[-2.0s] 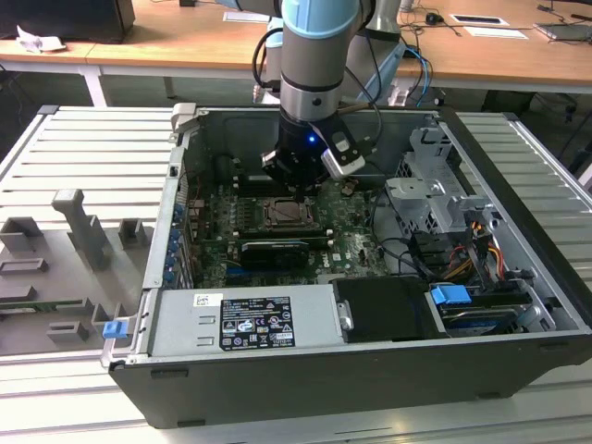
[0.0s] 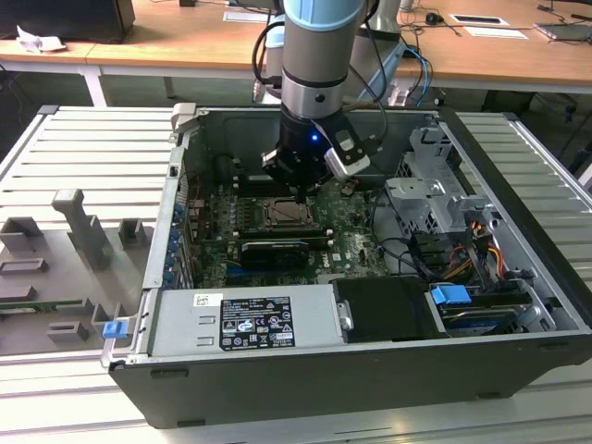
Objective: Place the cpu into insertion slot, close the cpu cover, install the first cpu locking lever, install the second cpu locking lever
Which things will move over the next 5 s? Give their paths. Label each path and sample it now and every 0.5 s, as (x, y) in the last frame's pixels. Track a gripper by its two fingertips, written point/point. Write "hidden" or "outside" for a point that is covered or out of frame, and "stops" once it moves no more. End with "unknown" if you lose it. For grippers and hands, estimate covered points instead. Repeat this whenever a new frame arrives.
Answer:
gripper: (301, 202)/(300, 203) (301, 205)/(301, 206) (301, 207)/(301, 207) (302, 208)/(301, 208) (302, 210)/(301, 210) (302, 210)/(302, 210) (303, 207)/(302, 207) (300, 210)/(299, 210) (299, 212)/(298, 212) (297, 213)/(297, 213) (288, 214)/(288, 214)

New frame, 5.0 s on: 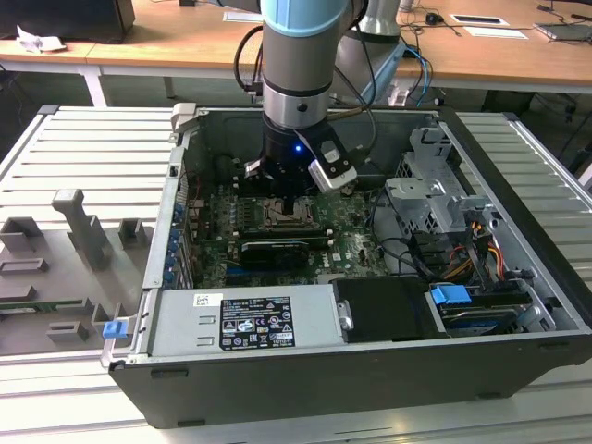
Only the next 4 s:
metal cpu locking lever: (296, 216) (294, 218) (292, 218) (291, 220) (289, 222) (288, 224) stops
gripper: (288, 214)/(288, 214) (284, 214)/(284, 214) (282, 217)/(282, 217) (280, 219)/(279, 219) (275, 223)/(275, 223) (274, 227)/(274, 227) (270, 226)/(270, 226) stops

